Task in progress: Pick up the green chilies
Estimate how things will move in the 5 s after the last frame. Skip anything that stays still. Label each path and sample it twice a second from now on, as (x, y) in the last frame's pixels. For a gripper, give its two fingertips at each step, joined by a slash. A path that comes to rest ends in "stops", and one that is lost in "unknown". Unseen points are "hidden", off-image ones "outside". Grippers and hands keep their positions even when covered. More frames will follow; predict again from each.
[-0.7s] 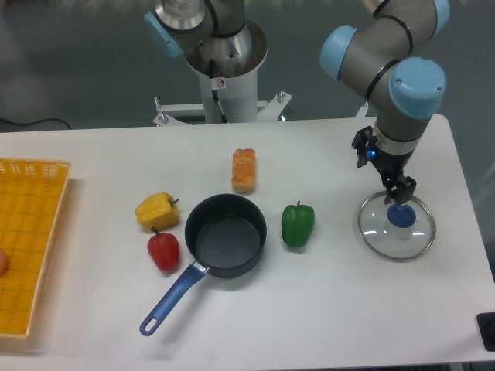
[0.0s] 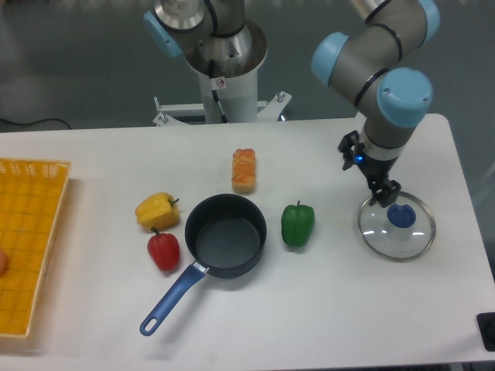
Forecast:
green bell pepper: (298, 226) (298, 226) (298, 226) (298, 226) (298, 226) (298, 226) (298, 226) (301, 227) (317, 225) (340, 213) (359, 196)
gripper: (372, 202)/(348, 169) (354, 206)/(320, 182) (337, 203)/(298, 189) (327, 213)/(288, 203) (323, 222)/(284, 212) (321, 225)/(282, 217) (318, 226)/(280, 217) (313, 226)/(287, 220) (329, 227)/(302, 221) (356, 212)/(330, 201) (373, 196)/(348, 182)

